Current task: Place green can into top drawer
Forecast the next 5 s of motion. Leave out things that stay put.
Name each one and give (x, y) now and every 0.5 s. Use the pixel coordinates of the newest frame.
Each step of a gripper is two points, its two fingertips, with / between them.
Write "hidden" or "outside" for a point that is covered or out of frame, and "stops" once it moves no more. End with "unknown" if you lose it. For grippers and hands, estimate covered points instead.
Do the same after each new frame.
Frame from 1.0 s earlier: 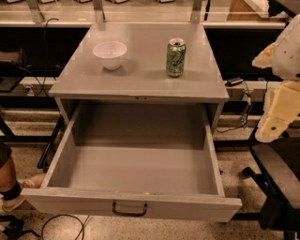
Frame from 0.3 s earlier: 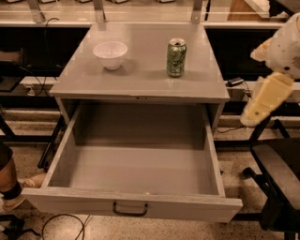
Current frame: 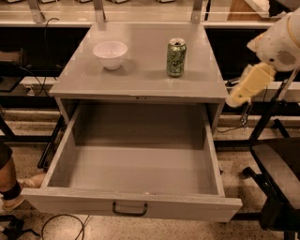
green can: (176, 58) (176, 58) (176, 58) (176, 58) (176, 58) (176, 58) (176, 58) (178, 57) (180, 56) (201, 58) (197, 68)
robot gripper: (230, 103)/(234, 91) (219, 89)/(223, 80) (208, 81)/(213, 73) (197, 76)/(202, 68) (184, 72)/(190, 64) (171, 67)/(178, 59) (157, 63)/(166, 55) (163, 59)/(170, 52) (169, 55)/(173, 49) (189, 58)/(192, 51) (185, 70)/(188, 62)

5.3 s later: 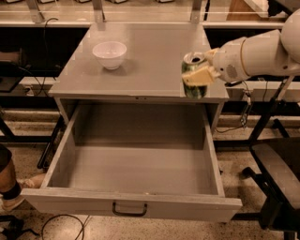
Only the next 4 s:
green can: (195, 75) (186, 93) (179, 106) (167, 124) (152, 147) (144, 155) (141, 159) (139, 160) (135, 158)
robot gripper: (183, 78)/(185, 69) (174, 97)/(177, 87) (167, 112)/(171, 102) (157, 131)/(162, 120) (144, 155)/(150, 144) (137, 164)/(143, 152) (133, 169)/(139, 156) (132, 173)/(137, 158) (133, 181)/(137, 156)

